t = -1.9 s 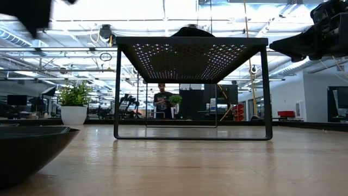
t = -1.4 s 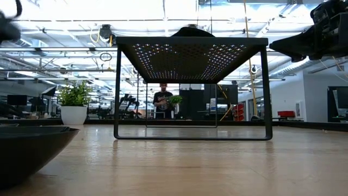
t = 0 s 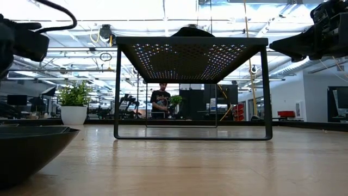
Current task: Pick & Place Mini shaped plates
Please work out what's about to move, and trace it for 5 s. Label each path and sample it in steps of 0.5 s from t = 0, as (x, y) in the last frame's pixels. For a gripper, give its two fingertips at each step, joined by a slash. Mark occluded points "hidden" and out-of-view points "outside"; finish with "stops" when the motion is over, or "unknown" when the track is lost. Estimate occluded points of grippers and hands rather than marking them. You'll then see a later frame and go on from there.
small black plate: hidden hidden hidden hidden hidden (4, 128) (4, 128) (9, 127) (30, 118) (63, 68) (91, 1)
robot's left gripper: outside outside outside (28, 125)/(34, 123) (35, 108)/(43, 103) outside outside outside outside (44, 77)/(45, 76) outside

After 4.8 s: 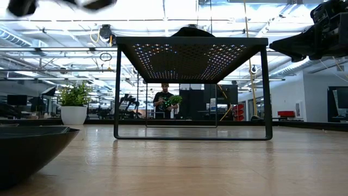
small black plate: (91, 1) hidden (190, 21) (188, 27) (189, 34) stops
small black plate: (2, 131) (2, 131) (2, 131) (2, 131) (2, 131) (2, 131) (2, 131) (2, 131) (2, 130) (2, 128) (71, 81)
robot's left gripper: (82, 9)/(82, 9) outside (173, 26)/(173, 26) (171, 32)/(171, 31) (170, 34)/(172, 29) (105, 24)/(108, 13) (19, 62)/(25, 51) outside outside outside (23, 75)/(23, 75)

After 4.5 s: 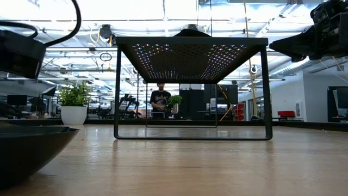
small black plate: (2, 128) (71, 81) (139, 34) (182, 9) (186, 19) (189, 29) (191, 35) stops
robot's left gripper: outside (23, 75)/(23, 75) outside (171, 25)/(171, 25) (171, 34)/(171, 33) (171, 34)/(174, 30) (105, 38)/(109, 34) outside outside outside (12, 31)/(12, 31)

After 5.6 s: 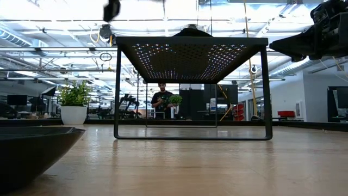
small black plate: (22, 156) (22, 156) (22, 156) (22, 156) (26, 141) (27, 133) (26, 136) (25, 140) (54, 100) (91, 50) (128, 0)
robot's left gripper: outside (175, 34)/(175, 34) (178, 35)/(179, 31) (141, 7)/outside (57, 97)/(52, 62) (33, 141)/(29, 117) (8, 142)/(10, 125) (4, 106)/(22, 95) outside (6, 97)/(6, 97) (129, 3)/(129, 3)

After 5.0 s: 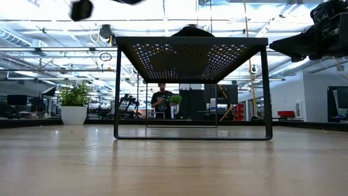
small black plate: (128, 0) (156, 13) (184, 26) (192, 31) stops
robot's left gripper: (129, 3)/(129, 3) (173, 25)/(173, 25) (178, 30)/(179, 23) (173, 9)/outside outside (93, 36)/(90, 27) (95, 53)/(93, 47) stops

